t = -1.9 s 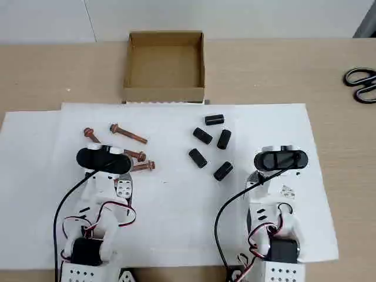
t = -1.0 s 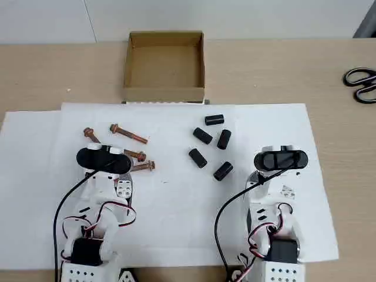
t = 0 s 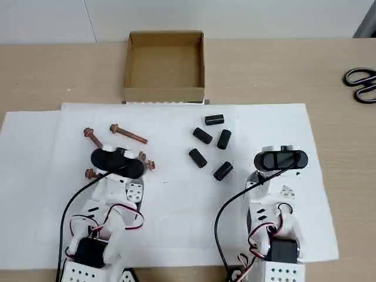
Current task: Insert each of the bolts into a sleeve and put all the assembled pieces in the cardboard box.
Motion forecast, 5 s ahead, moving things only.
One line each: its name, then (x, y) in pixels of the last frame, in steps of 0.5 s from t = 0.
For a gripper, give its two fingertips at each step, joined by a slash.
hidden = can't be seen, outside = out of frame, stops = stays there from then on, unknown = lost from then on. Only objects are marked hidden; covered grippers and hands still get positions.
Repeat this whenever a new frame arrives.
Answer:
black sleeve: (224, 139) (224, 139) (224, 139) (224, 139) (224, 139) (224, 140) (223, 141) (222, 144) (221, 146) (221, 146) (235, 137)
black sleeve: (203, 136) (203, 136) (203, 136) (203, 136) (203, 136) (203, 136) (202, 137) (199, 139) (197, 142) stops
left gripper: (135, 157)/(140, 159) (125, 141)/(131, 143) (115, 125)/(122, 127) (102, 146)/(112, 147) (99, 146)/(112, 147) (92, 144)/(107, 145) (88, 143)/(104, 144) (89, 144)/(105, 145) (90, 145)/(106, 146) (91, 148)/(107, 150) (88, 143)/(104, 144)
right gripper: (256, 171)/(263, 169) (263, 153)/(271, 153) (270, 135)/(279, 137) (257, 134)/(272, 139) (217, 135)/(234, 138) (215, 129)/(233, 133) (213, 129)/(232, 133) (214, 136)/(230, 138) (214, 143)/(229, 144) (215, 143)/(227, 144) (229, 134)/(241, 135)

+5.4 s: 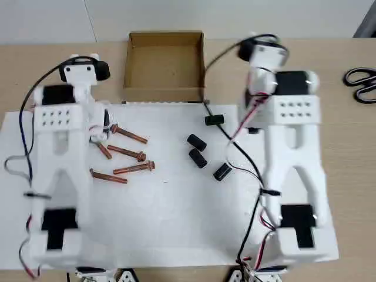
copper-colored bolt: (98, 143) (98, 143) (98, 143) (98, 143) (98, 143) (98, 143) (99, 142) (100, 138) (106, 130) (111, 107) (109, 121)
black sleeve: (254, 125) (279, 153) (288, 164) (288, 164) (288, 164) (288, 164) (287, 164) (284, 164) (281, 163) (273, 154) (264, 163)
left gripper: (84, 135)/(101, 134) (86, 142)/(101, 139) (86, 143)/(101, 138) (84, 141)/(100, 133) (85, 144)/(102, 135) (89, 147)/(105, 139) (92, 142)/(103, 137) (95, 135)/(102, 133) (100, 125)/(107, 122) (107, 104)/(114, 103) (105, 119)/(114, 120)
right gripper: (248, 122)/(260, 123) (273, 148)/(285, 152) (283, 159)/(295, 163) (283, 159)/(295, 163) (283, 159)/(295, 163) (283, 159)/(295, 163) (281, 159)/(294, 163) (278, 159)/(291, 163) (276, 159)/(288, 162) (267, 153)/(281, 154) (257, 166)/(272, 164)

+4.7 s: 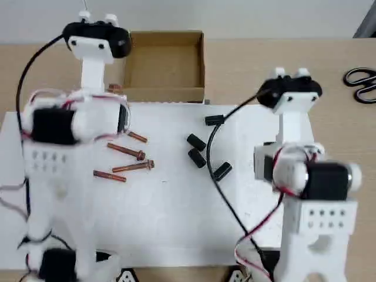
copper-colored bolt: (113, 97) (106, 136) (110, 153) (114, 145) (129, 144) (148, 149) (160, 158) (162, 160) (165, 169) (168, 174) (170, 174)
black sleeve: (270, 150) (260, 172) (243, 183) hidden (181, 176) (177, 177) stops
left gripper: (109, 96)/(117, 96) (102, 135)/(112, 137) (104, 150)/(117, 148) (108, 143)/(120, 137) (123, 142)/(135, 136) (141, 147)/(153, 141) (153, 154)/(165, 150) (156, 156)/(167, 153) (159, 166)/(171, 163) (162, 172)/(173, 169) (163, 172)/(178, 172)
right gripper: (264, 151)/(278, 151) (253, 176)/(268, 172) (237, 183)/(250, 179) (202, 181)/(214, 174) (175, 180)/(187, 173) (170, 181)/(183, 173) (170, 181)/(183, 173) stops

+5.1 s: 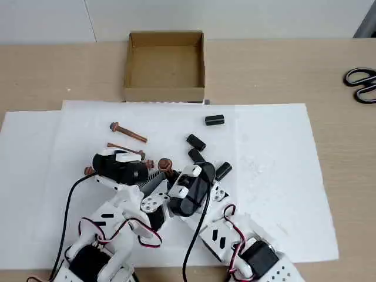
copper-colored bolt: (170, 173) (174, 179) (176, 177) (188, 170) (221, 156) (217, 115) (200, 58) (193, 58) hidden (188, 75) (188, 75)
black sleeve: (175, 179) (175, 180) (176, 178) (188, 172) (221, 158) (216, 118) (199, 59) (192, 57) hidden (190, 78) (190, 78)
left gripper: (163, 172)/(179, 173) (155, 165)/(181, 174) (151, 160)/(179, 167) (139, 154)/(152, 157) (113, 159)/(118, 159) (116, 168)/(122, 169) stops
right gripper: (169, 183)/(181, 175) (169, 184)/(181, 176) (170, 182)/(183, 174) (182, 174)/(195, 167) (213, 158)/(228, 155) (209, 118)/(223, 115) (193, 62)/(206, 59) (187, 61)/(199, 58) (186, 69)/(199, 65) (189, 85)/(207, 81) (188, 117)/(205, 112)

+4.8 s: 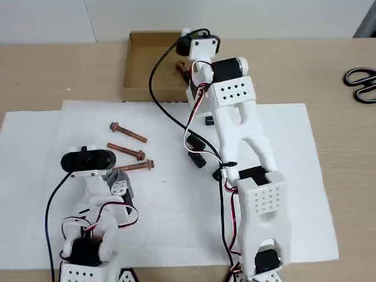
black sleeve: (197, 142) (197, 142) (197, 142) (197, 142) (198, 143) (205, 147) (234, 167) (264, 187) (288, 203) stops
left gripper: (116, 169)/(122, 170) (116, 169)/(122, 170) (116, 169)/(122, 170) (116, 169)/(122, 170) (116, 169)/(122, 170) (116, 168)/(122, 168) (115, 160)/(122, 161) (114, 152)/(122, 153) (113, 147)/(122, 151) (114, 157)/(121, 168) (118, 156)/(122, 170)
right gripper: (191, 101)/(209, 97) (184, 140)/(199, 133) (186, 145)/(201, 136) (188, 148)/(201, 137) (192, 148)/(202, 138) (201, 151)/(209, 142) (229, 168)/(239, 163) (258, 185)/(270, 184) (281, 199)/(295, 200) stops

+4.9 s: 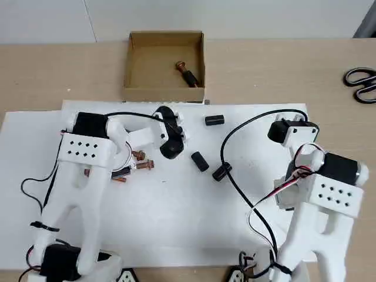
left gripper: (117, 156)/(121, 170) (122, 157)/(126, 171) (127, 159)/(131, 173) (132, 160)/(135, 174) (134, 159)/(137, 171) (135, 157)/(137, 167) (134, 156)/(137, 166) (135, 156)/(137, 165) (136, 158)/(138, 165) (136, 157)/(138, 163) (132, 145)/(135, 152)
right gripper: (283, 200)/(297, 201) (283, 200)/(297, 201) (283, 200)/(297, 201) (283, 200)/(297, 201) (283, 200)/(297, 201) (283, 200)/(297, 201) (283, 200)/(297, 201) (283, 200)/(297, 201) (283, 200)/(297, 201) (283, 198)/(297, 199) (275, 190)/(289, 188)

